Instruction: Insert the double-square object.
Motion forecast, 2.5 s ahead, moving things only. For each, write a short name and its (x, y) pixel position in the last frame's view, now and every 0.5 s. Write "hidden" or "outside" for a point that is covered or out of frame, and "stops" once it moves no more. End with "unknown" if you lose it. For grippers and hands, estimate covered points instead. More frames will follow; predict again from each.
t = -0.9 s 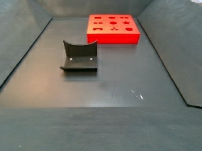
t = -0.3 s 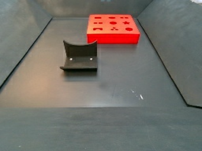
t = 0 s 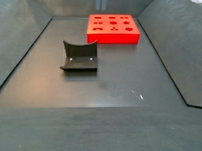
blue-gray double-square peg: (101, 5) (95, 9) (96, 9) (97, 10) (98, 11) (98, 11)

